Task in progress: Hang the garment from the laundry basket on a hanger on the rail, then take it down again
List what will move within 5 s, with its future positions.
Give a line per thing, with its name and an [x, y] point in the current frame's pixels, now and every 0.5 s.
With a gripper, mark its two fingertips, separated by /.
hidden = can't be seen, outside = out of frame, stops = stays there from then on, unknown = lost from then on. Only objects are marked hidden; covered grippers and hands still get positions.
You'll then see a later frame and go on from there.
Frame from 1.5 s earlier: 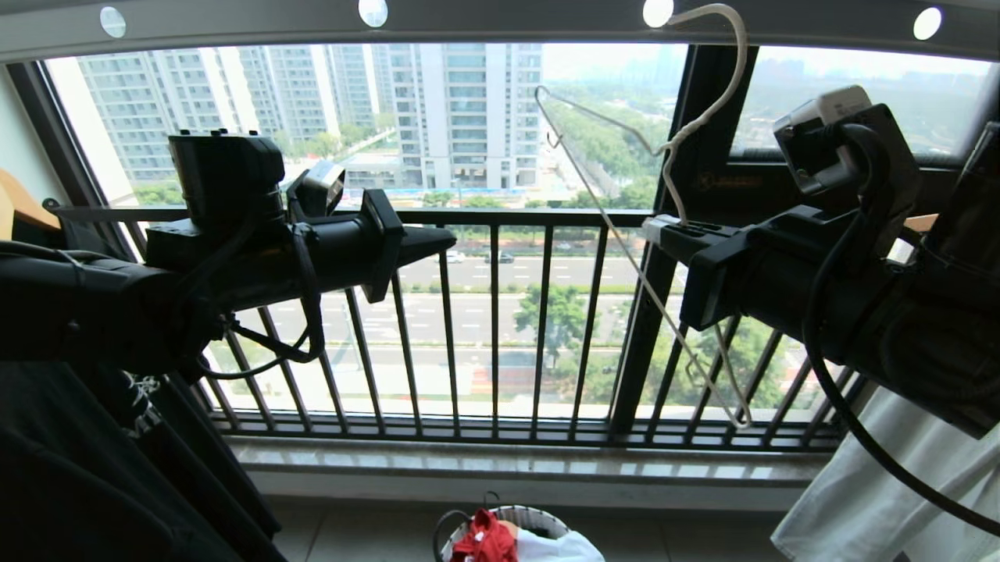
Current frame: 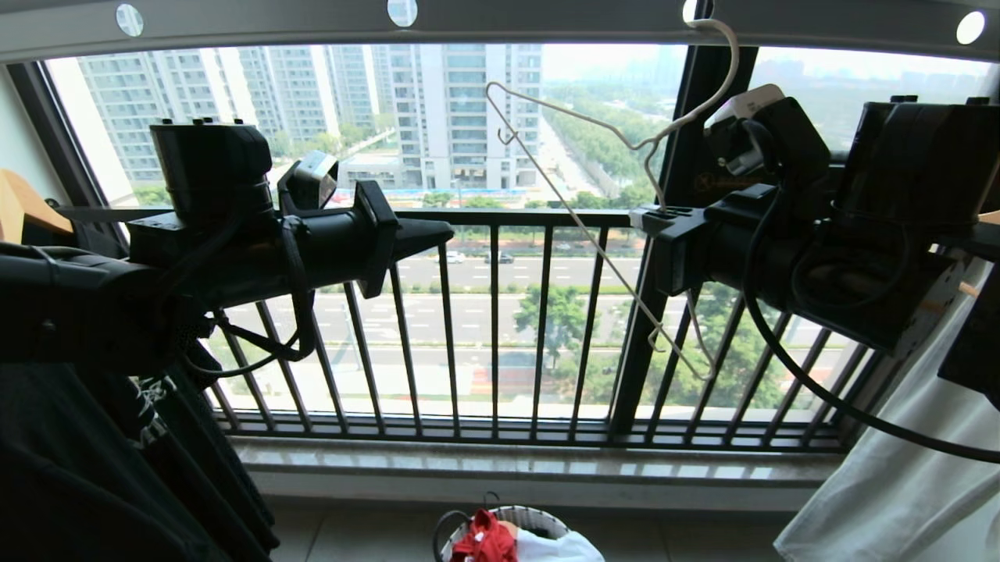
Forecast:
white wire hanger: [620, 195] [643, 209] [666, 223] [619, 235] [631, 251] [658, 269] [676, 268] [654, 253] [599, 244] [561, 236] [570, 230]
robot's left gripper: [449, 229]/[450, 227] [447, 225]/[448, 222] [450, 229]/[451, 226] [456, 244]/[457, 241] [438, 294]/[439, 292] [285, 371]/[285, 369] outside outside outside outside outside
robot's right gripper: [640, 220]/[643, 219] [625, 233]/[670, 212] [676, 245]/[751, 209] [843, 287]/[920, 223] outside outside outside outside outside outside outside

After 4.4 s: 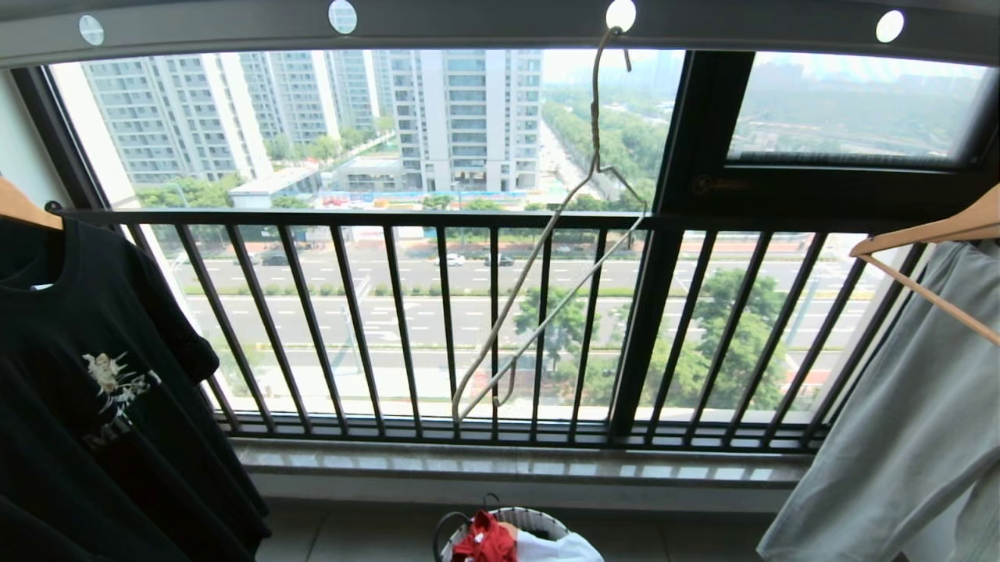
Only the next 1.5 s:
white wire hanger: [559, 237] [568, 231] [584, 223] [603, 222]

